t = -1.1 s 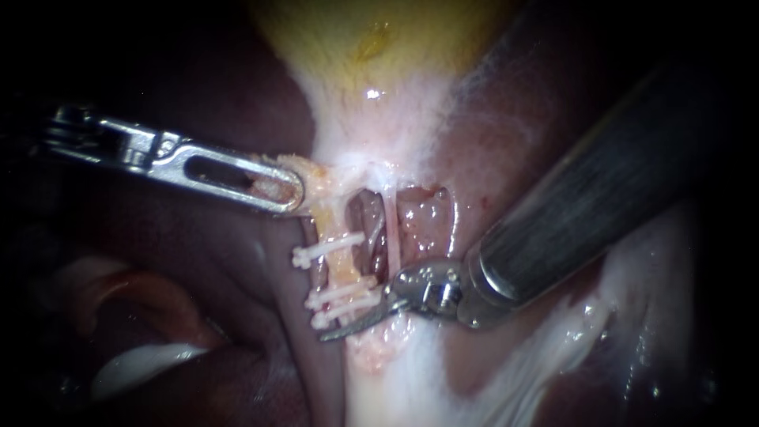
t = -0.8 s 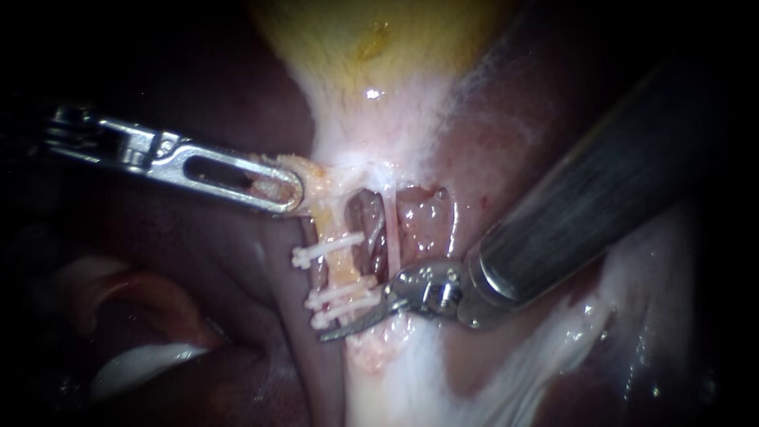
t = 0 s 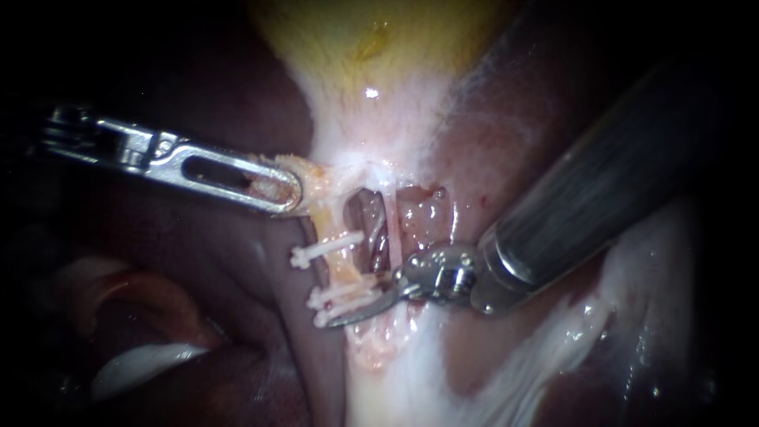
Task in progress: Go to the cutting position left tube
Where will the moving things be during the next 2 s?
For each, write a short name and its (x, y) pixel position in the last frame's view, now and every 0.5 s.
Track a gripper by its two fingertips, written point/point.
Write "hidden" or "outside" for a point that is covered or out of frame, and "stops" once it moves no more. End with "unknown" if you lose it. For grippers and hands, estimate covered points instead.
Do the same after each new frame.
right gripper: (325, 325)/(344, 292) (331, 314)/(352, 269) (323, 307)/(344, 263) (310, 305)/(333, 264) (301, 310)/(325, 269)

